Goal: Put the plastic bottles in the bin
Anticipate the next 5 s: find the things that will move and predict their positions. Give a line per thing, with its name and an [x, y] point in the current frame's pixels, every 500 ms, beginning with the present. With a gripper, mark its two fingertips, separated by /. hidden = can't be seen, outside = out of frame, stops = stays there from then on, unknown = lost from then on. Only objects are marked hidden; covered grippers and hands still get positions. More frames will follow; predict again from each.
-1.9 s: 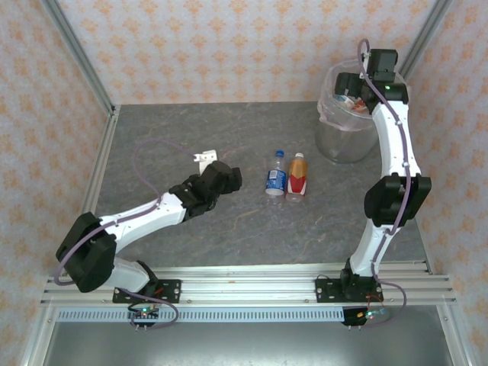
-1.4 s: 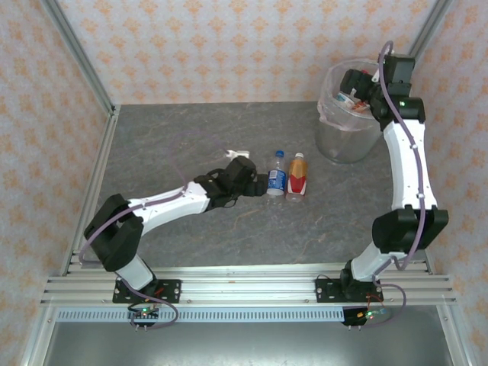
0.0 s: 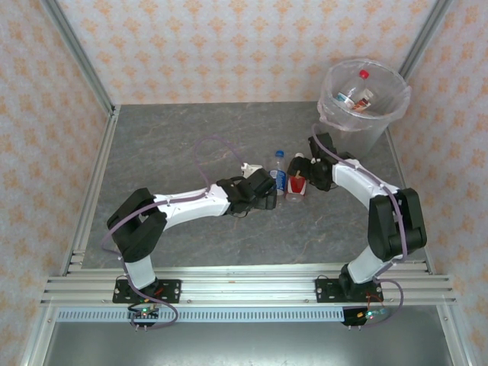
orange and red label bottle: [297, 178] [303, 179] [305, 179] [306, 180] [308, 171] [308, 146] [333, 101] [361, 83] [376, 72] [381, 71] [375, 78]
robot's left gripper: [242, 193]/[269, 196] [239, 194]/[267, 196] [239, 194]/[266, 196] [234, 189]/[261, 190] [226, 182]/[254, 180] [217, 176]/[244, 170] [216, 177]/[243, 171] [214, 175]/[241, 168] [215, 175]/[242, 169] [224, 174]/[250, 169] [224, 173]/[251, 169]
robot's right gripper: [294, 172]/[316, 182] [293, 175]/[314, 182] [292, 179]/[314, 183] [297, 182]/[313, 185] [298, 172]/[313, 174] [298, 147]/[313, 150] [321, 96]/[337, 101] [353, 77]/[369, 84] [367, 72]/[385, 78] [375, 70]/[393, 76] [367, 74]/[385, 74]

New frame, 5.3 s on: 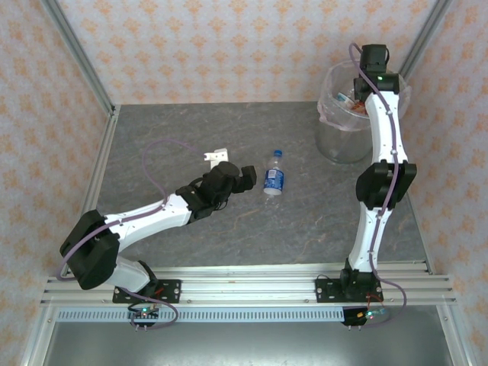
orange and red label bottle: [368, 91] [363, 102] stops
clear bottle with blue label: [274, 178] [273, 178] [273, 178] [273, 178] [273, 178] [273, 178] [273, 178] [273, 179] [274, 180] [276, 176] [282, 166]
robot's left gripper: [223, 173]/[249, 169] [221, 173]/[248, 168] [219, 177]/[245, 172] [203, 181]/[229, 173] [188, 178]/[214, 168] [182, 183]/[208, 172] [185, 182]/[212, 172] [185, 182]/[212, 172] [192, 183]/[218, 175] [198, 180]/[224, 174] [200, 178]/[227, 171]
robot's right gripper: [367, 89]/[391, 85] [364, 79]/[395, 79] [341, 75]/[372, 82] [304, 120]/[332, 125] [295, 154]/[321, 163] [277, 166]/[301, 175] [262, 168]/[285, 177] [263, 173]/[282, 179] [267, 174]/[280, 178] [271, 175]/[283, 178] [274, 160]/[285, 163]

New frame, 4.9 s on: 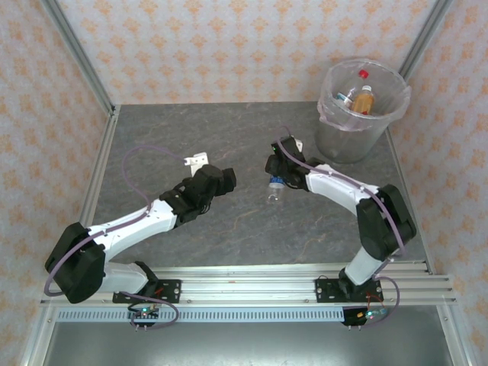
clear bottle with blue label: [278, 172] [291, 151] [307, 128] [343, 89] [374, 78] [386, 74] [383, 73] [377, 81] [376, 85] stops
robot's left gripper: [201, 178]/[228, 172] [199, 178]/[225, 170] [198, 179]/[224, 171] [196, 179]/[222, 171] [195, 179]/[222, 171] [193, 178]/[220, 170] [192, 179]/[219, 171] [192, 180]/[218, 171] [191, 180]/[217, 170] [150, 169]/[177, 156] [114, 179]/[141, 165]
robot's right gripper: [272, 164]/[284, 168] [278, 146]/[288, 150] [302, 117]/[312, 121] [340, 75]/[351, 81] [377, 58]/[386, 67] [388, 58]/[397, 67] [380, 60]/[395, 64] [359, 82]/[383, 74] [358, 68]/[391, 64] [363, 81]/[394, 91] [351, 142]/[378, 152]

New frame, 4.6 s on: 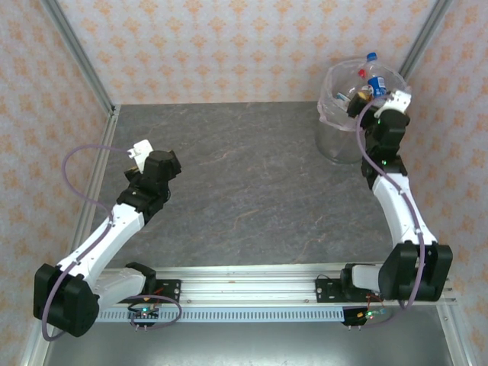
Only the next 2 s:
robot's left gripper: [138, 168]/[166, 155] [115, 183]/[141, 169] [133, 176]/[160, 168] [140, 174]/[167, 168] [139, 172]/[166, 167]
robot's right gripper: [362, 95]/[391, 106] [348, 152]/[374, 162] [336, 171]/[360, 180] [337, 169]/[361, 177] [329, 163]/[355, 169]

